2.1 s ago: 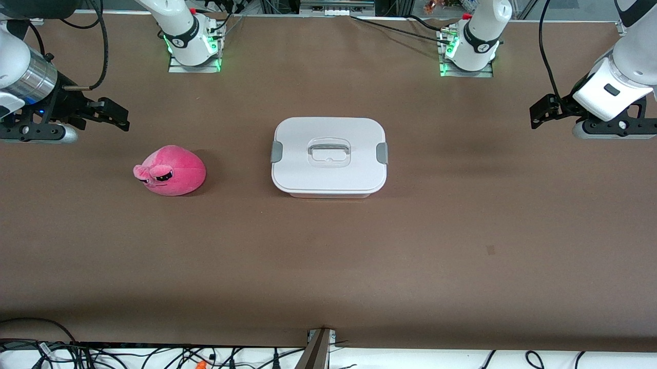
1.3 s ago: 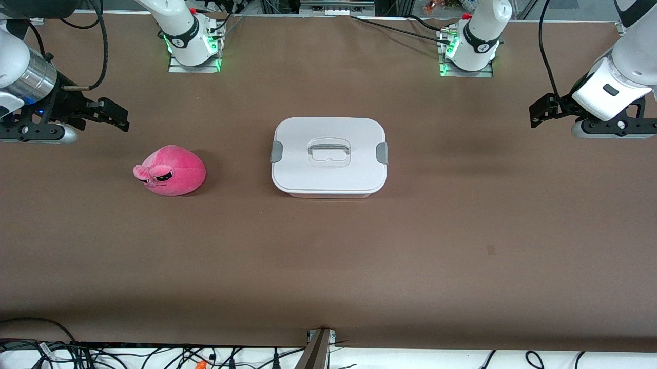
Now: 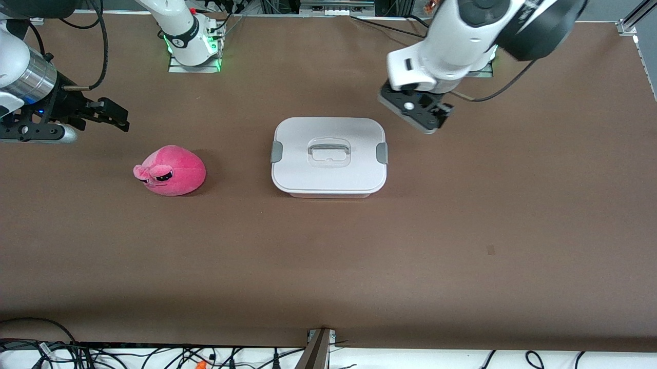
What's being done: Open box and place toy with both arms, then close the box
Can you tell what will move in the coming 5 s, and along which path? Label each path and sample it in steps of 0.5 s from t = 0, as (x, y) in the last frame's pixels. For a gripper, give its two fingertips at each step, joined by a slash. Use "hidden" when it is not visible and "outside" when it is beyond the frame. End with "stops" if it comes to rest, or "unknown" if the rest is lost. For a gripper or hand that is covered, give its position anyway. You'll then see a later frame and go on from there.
white box lid with handle: (330, 155) (330, 155) (330, 155) (330, 155) (330, 155) (330, 155) (351, 154) (391, 153) (484, 175) (544, 181) (558, 182)
robot's left gripper: (391, 102)/(421, 124) (346, 116)/(363, 143) (336, 123)/(349, 151) (329, 122)/(339, 149) (329, 134)/(335, 156) (332, 146)/(333, 150) (334, 147)/(335, 149) (389, 142)/(390, 144) (486, 165)/(488, 168) (553, 176)/(554, 179) (570, 178)/(571, 181)
robot's right gripper: (86, 127)/(125, 128) (85, 127)/(125, 128) (85, 127)/(125, 128) (86, 127)/(125, 128) (86, 127)/(126, 129) (95, 142)/(133, 143) (102, 143)/(140, 142) (119, 154)/(151, 153) (131, 159)/(160, 159) (140, 166)/(164, 166) (154, 168)/(157, 168)

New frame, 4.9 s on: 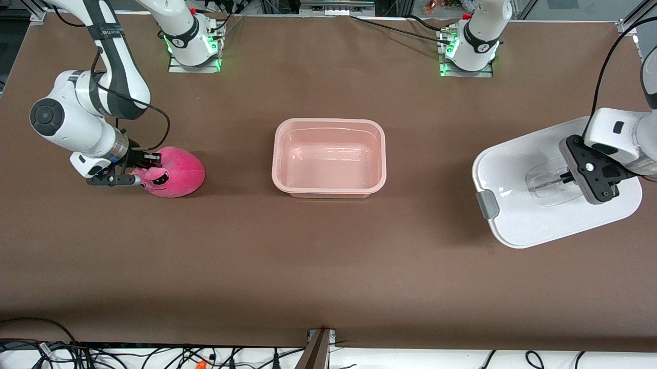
white box lid with handle: (557, 182) (560, 182) (560, 182) (560, 182) (560, 182) (560, 181) (560, 181) (560, 181) (559, 181) (556, 176) (485, 163)
pink plush toy: (170, 172) (176, 174) (199, 158) (242, 135) (285, 127) (298, 136) (308, 147) (317, 156) (327, 165) (334, 164) (335, 164)
robot's left gripper: (566, 178)/(567, 180) (570, 178)/(571, 181) (570, 178)/(571, 180) (570, 177)/(571, 180) (570, 177)/(571, 180) (570, 177)/(571, 180) (570, 177)/(571, 180) (569, 177)/(570, 180) (569, 177)/(570, 180) (565, 173)/(567, 176) (497, 162)/(497, 165)
robot's right gripper: (151, 168)/(159, 168) (162, 170)/(164, 170) (184, 152)/(186, 151) (236, 120)/(238, 119) (289, 111)/(291, 109) (305, 127)/(306, 125) (306, 138)/(307, 137) (319, 155)/(320, 153) (333, 173)/(342, 159) (320, 182)/(342, 159) (228, 175)/(263, 156)

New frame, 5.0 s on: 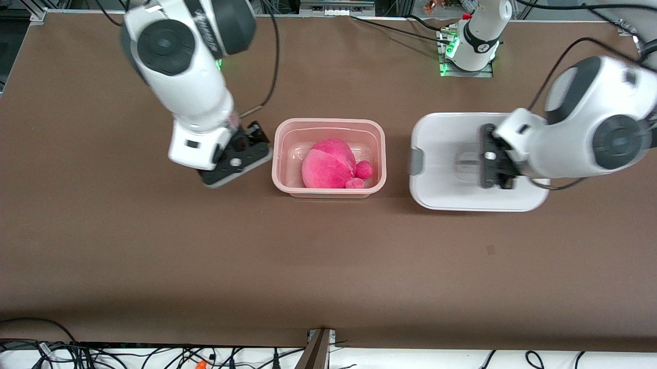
white box lid with handle: (479, 162) (397, 168) (341, 153) (337, 154) (335, 156) (330, 149) (330, 151) (329, 155) stops
robot's left gripper: (489, 161)/(489, 164) (403, 166)/(402, 168) (342, 145)/(342, 148) (333, 147)/(333, 149) (339, 148)/(339, 150) (332, 140)/(332, 142) (333, 143)/(333, 145) stops
robot's right gripper: (222, 174)/(258, 155) (135, 143)/(178, 131) (88, 123)/(129, 117) (76, 121)/(113, 121) (71, 117)/(108, 120) (66, 119)/(104, 122) (62, 117)/(101, 120) (69, 119)/(108, 122) (71, 120)/(109, 122) (76, 120)/(115, 121) (78, 119)/(117, 121)

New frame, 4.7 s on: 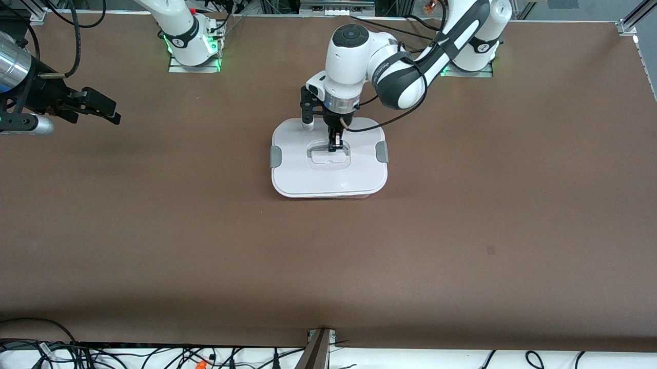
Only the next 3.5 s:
robot's left gripper: (332, 148)/(332, 150) (333, 148)/(333, 149) (334, 145)/(335, 147) (337, 144)/(337, 147) (337, 136)/(341, 155) (370, 126)/(388, 154) (450, 141)/(485, 163) (488, 140)/(530, 153)

